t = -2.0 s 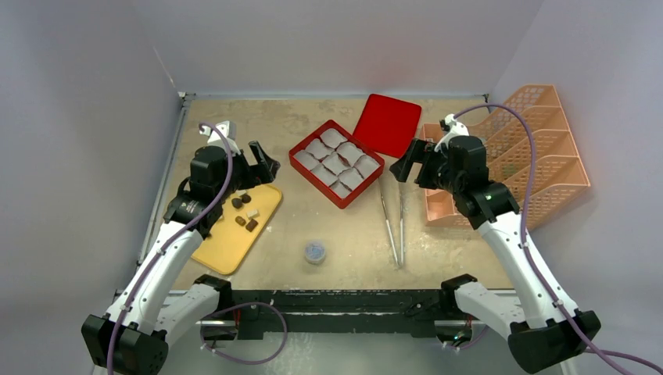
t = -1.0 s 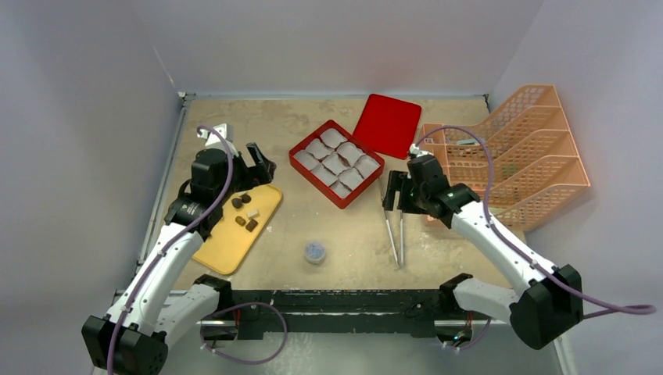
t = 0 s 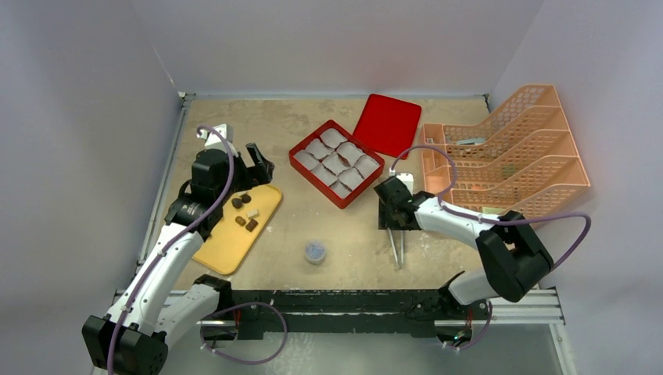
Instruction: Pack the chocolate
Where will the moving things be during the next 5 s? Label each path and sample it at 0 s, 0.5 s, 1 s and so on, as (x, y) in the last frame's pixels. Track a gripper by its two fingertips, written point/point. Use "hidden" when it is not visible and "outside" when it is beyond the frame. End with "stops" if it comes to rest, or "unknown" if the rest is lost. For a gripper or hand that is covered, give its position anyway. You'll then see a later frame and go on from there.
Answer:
metal tongs: (395, 222) (395, 222) (398, 218) (401, 214) (399, 208) (381, 192) (340, 183) (289, 213) (279, 222) (276, 227) (274, 231)
robot's left gripper: (243, 171)/(272, 165) (244, 173)/(272, 167) (245, 173)/(273, 168) (246, 173)/(274, 169) (247, 173)/(274, 169) (228, 173)/(257, 165) (185, 167)/(216, 151) (155, 169)/(185, 147) (146, 172)/(177, 149) (141, 173)/(172, 149) (141, 173)/(172, 149)
robot's right gripper: (386, 225)/(405, 225) (386, 223)/(401, 224) (392, 227)/(404, 227) (397, 213)/(410, 213) (392, 210)/(405, 208) (374, 197)/(385, 193) (335, 188)/(345, 182) (287, 219)/(295, 209) (278, 228)/(286, 217) (273, 237)/(281, 225) (272, 240)/(279, 227)

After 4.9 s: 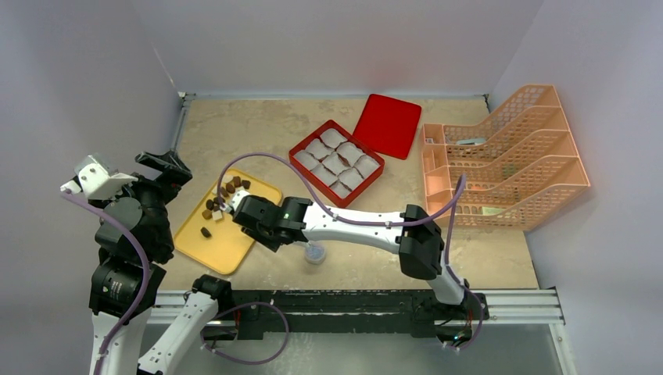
metal tongs: (275, 231) (273, 233) (274, 233) (284, 215) (319, 180) (347, 149) (346, 151) (345, 152) (345, 151) (345, 151) (340, 143)
robot's left gripper: (141, 173)/(172, 149) (139, 174)/(171, 149) (140, 174)/(172, 150) (150, 178)/(182, 155) (174, 182)/(206, 163) (202, 181)/(234, 168) (201, 180)/(233, 168) (200, 180)/(232, 167) (199, 180)/(231, 167) stops
robot's right gripper: (272, 239)/(280, 227) (273, 240)/(279, 229) (274, 238)/(280, 228) (281, 226)/(288, 217) (318, 179)/(328, 172) (344, 151)/(353, 146) (344, 151)/(352, 146) (341, 151)/(350, 146) (340, 149)/(350, 144) (342, 150)/(351, 145) (335, 143)/(345, 138)

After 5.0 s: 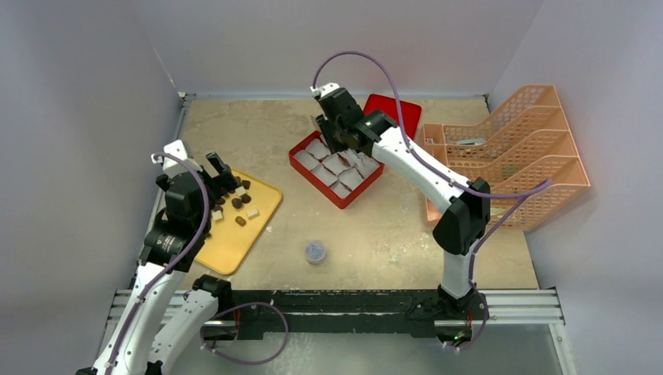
metal tongs: (340, 142) (302, 175) (270, 210) (269, 213) (269, 218) (268, 221) (269, 220) (276, 213) (301, 188) (331, 158) (335, 160)
robot's left gripper: (194, 180)/(226, 166) (163, 171)/(195, 151) (140, 177)/(172, 153) (140, 177)/(171, 154) (139, 178)/(171, 154) (139, 178)/(171, 154) (139, 178)/(171, 154) (142, 178)/(174, 155) (159, 181)/(190, 160) (188, 183)/(219, 167) (191, 183)/(222, 168)
robot's right gripper: (333, 144)/(343, 139) (295, 178)/(304, 170) (272, 218)/(279, 208) (271, 222)/(279, 211) (271, 227)/(280, 215) (270, 226)/(278, 216) (271, 225)/(279, 216) (278, 220)/(285, 212) (298, 191)/(307, 184) (328, 164)/(338, 159) (333, 162)/(342, 158)

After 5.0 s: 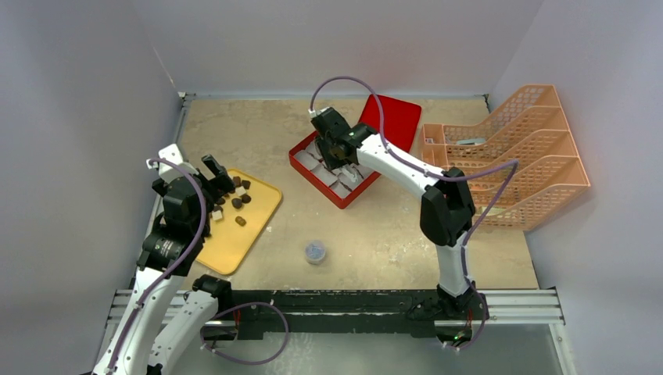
metal tongs: (335, 161) (335, 162) (334, 162) (334, 163) (337, 151) (323, 158) (298, 179) (276, 201) (256, 221) (257, 225) (259, 228)
robot's left gripper: (191, 183)/(222, 168) (191, 182)/(222, 168) (191, 182)/(222, 168) (190, 182)/(222, 168) (190, 182)/(221, 168) (174, 171)/(206, 154) (154, 171)/(185, 150) (143, 175)/(174, 153) stops
robot's right gripper: (333, 164)/(342, 159) (328, 161)/(337, 156) (328, 163)/(337, 158) (328, 164)/(339, 159) (332, 151)/(343, 146) (321, 156)/(332, 150) (278, 195)/(287, 186) (262, 224)/(270, 214) (258, 228)/(266, 218) (259, 233)/(266, 223) (261, 233)/(266, 225)

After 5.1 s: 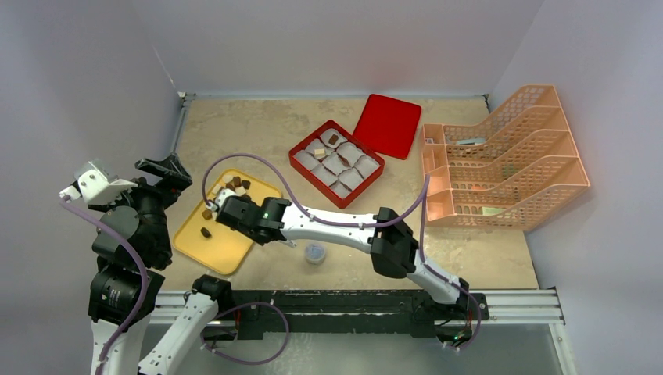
metal tongs: (259, 229) (263, 226) (284, 204) (316, 171) (328, 165) (325, 172) (324, 169) (327, 159) (308, 167) (272, 189) (257, 207)
robot's left gripper: (142, 175)/(173, 153) (145, 176)/(176, 154) (160, 179)/(190, 159) (186, 184)/(217, 168) (191, 183)/(221, 168) (190, 183)/(221, 168) (190, 183)/(221, 168) (187, 181)/(218, 166) (169, 173)/(200, 155) (151, 176)/(182, 155) (146, 176)/(176, 154)
robot's right gripper: (262, 232)/(266, 224) (268, 230)/(273, 222) (285, 207)/(291, 201) (311, 172)/(318, 167) (326, 164)/(334, 160) (322, 175)/(329, 171) (319, 171)/(329, 166) (323, 164)/(333, 159) (306, 166)/(316, 160) (274, 193)/(283, 185) (259, 218)/(267, 209)

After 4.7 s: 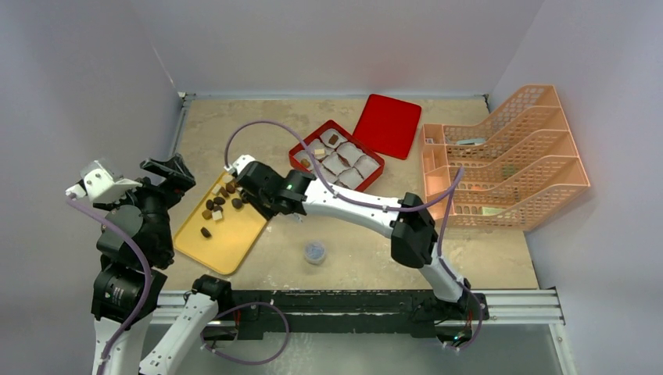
metal tongs: (262, 198) (256, 209) (255, 210) (254, 212) (260, 210) (279, 200) (298, 190) (346, 168) (355, 165) (357, 164) (357, 160)
dark round chocolate: (237, 203) hidden hidden hidden hidden hidden (272, 172) hidden hidden hidden hidden
robot's left gripper: (146, 175)/(177, 154) (145, 176)/(176, 154) (145, 176)/(176, 154) (145, 176)/(176, 154) (150, 179)/(181, 158) (154, 179)/(185, 158) (175, 179)/(206, 161) (206, 179)/(237, 168) (214, 179)/(244, 170) stops
robot's right gripper: (265, 208)/(274, 199) (257, 219)/(265, 209) (256, 221)/(264, 210) (256, 218)/(261, 210) (259, 221)/(265, 213) (263, 218)/(269, 210) (294, 193)/(301, 186) (341, 171)/(349, 166) (358, 164)/(366, 160) stops

